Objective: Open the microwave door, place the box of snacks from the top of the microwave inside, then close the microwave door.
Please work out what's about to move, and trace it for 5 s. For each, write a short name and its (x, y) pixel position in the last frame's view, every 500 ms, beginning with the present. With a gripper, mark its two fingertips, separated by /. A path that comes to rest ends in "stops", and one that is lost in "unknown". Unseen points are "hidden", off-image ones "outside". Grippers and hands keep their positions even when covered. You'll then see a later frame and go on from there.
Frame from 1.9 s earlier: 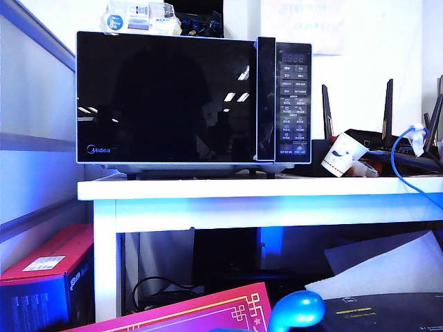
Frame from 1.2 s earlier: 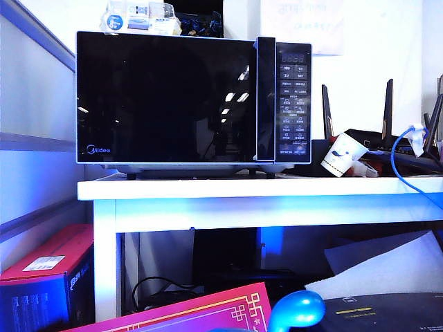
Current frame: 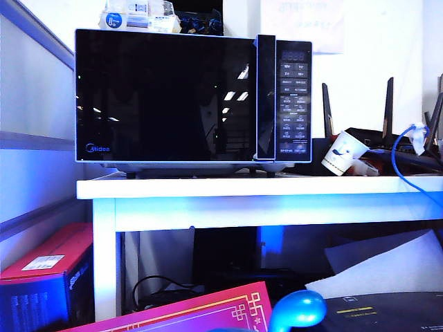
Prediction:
clear plastic snack box: (141, 17) (141, 17) (141, 17) (144, 16) (147, 15) (149, 16) (151, 16) (152, 15) (158, 18) stops
robot's left gripper: outside outside (96, 12)/(96, 12) (107, 30)/(107, 30) (114, 26)/(114, 26) (116, 24)/(116, 24) (114, 24)/(114, 24) (121, 24)/(121, 24) (117, 23)/(117, 23) (118, 26)/(118, 26) (132, 30)/(132, 30)
robot's right gripper: outside outside (207, 17)/(208, 17) (196, 21)/(197, 21) (188, 17)/(189, 18) (180, 8)/(181, 8) (203, 23)/(204, 23) (184, 22)/(184, 22) (178, 5)/(179, 5) (205, 9)/(206, 10) (199, 23)/(200, 24)

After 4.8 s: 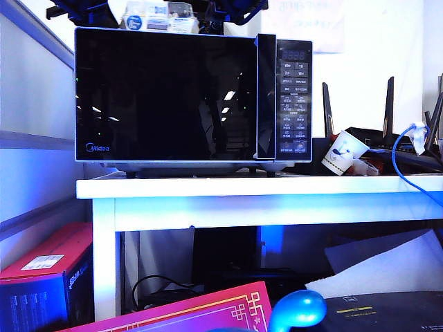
robot's left gripper: (125, 33)/(125, 33) (132, 30)/(132, 30) (127, 22)/(128, 22) (126, 23)/(127, 23) outside outside (140, 1)/(140, 1) (140, 11)/(140, 11) (138, 16)/(138, 16) (146, 14)/(147, 14) (148, 11)/(148, 11)
robot's right gripper: (205, 17)/(206, 17) (195, 30)/(196, 30) (187, 4)/(188, 4) (186, 8)/(187, 9) (186, 10)/(187, 10) outside (196, 7)/(197, 7) outside outside (192, 1)/(193, 1) (187, 4)/(188, 5)

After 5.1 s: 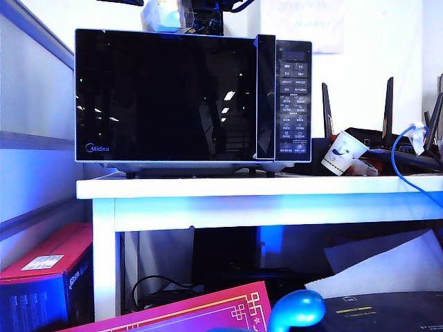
robot's left gripper: (148, 11)/(148, 11) (153, 10)/(153, 9) (155, 6)/(155, 6) (152, 7)/(152, 7) (152, 10)/(152, 10) (150, 6)/(150, 6) (150, 7)/(150, 7) (149, 8)/(149, 7) (154, 10)/(154, 10) (159, 8)/(159, 8) (166, 1)/(166, 1)
robot's right gripper: (187, 4)/(188, 5) outside outside outside outside (160, 5)/(160, 6) outside outside (197, 3)/(198, 3) outside outside

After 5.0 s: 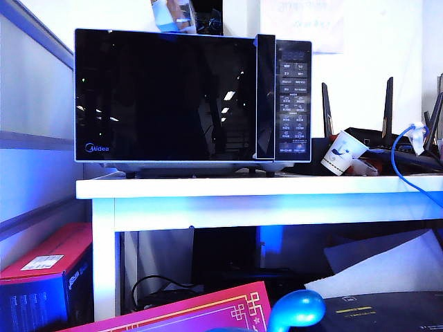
clear plastic snack box: (174, 12) (177, 13) (177, 13) (180, 13) (183, 13) (183, 13) (183, 13) stops
robot's left gripper: (166, 1)/(166, 1) (165, 1)/(165, 1) (165, 1)/(165, 0) (165, 1)/(165, 0) outside outside outside (176, 3)/(176, 3) (173, 4)/(174, 4) (168, 7)/(168, 7) outside
robot's right gripper: outside outside outside outside/(159, 0) (164, 13)/(165, 13) outside outside outside outside outside outside

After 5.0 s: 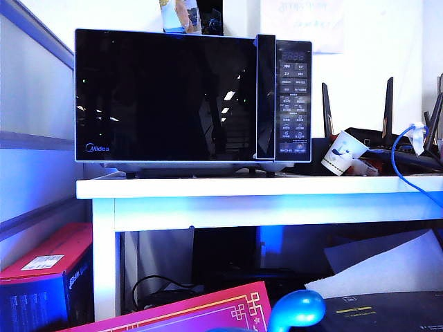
robot's right gripper: outside (171, 5)/(172, 5) (176, 5)/(177, 6) outside outside outside outside (236, 28)/(237, 28) (259, 50)/(260, 51) (253, 64)/(284, 68) (249, 71)/(279, 74)

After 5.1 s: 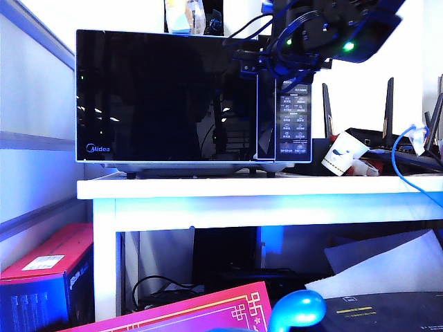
black microwave door: (176, 98) (176, 98) (176, 97) (176, 97) (176, 97) (176, 97) (176, 96) (174, 94) (173, 92) (171, 89) (166, 85)
robot's right gripper: (250, 67)/(279, 71) (254, 76)/(269, 77) (256, 73)/(272, 74) (245, 63)/(277, 66) (272, 3)/(307, 2) (283, 57)/(315, 56) (272, 71)/(301, 73) (266, 44)/(292, 50) (258, 38)/(281, 48) (253, 34)/(274, 47) (242, 10)/(258, 33)

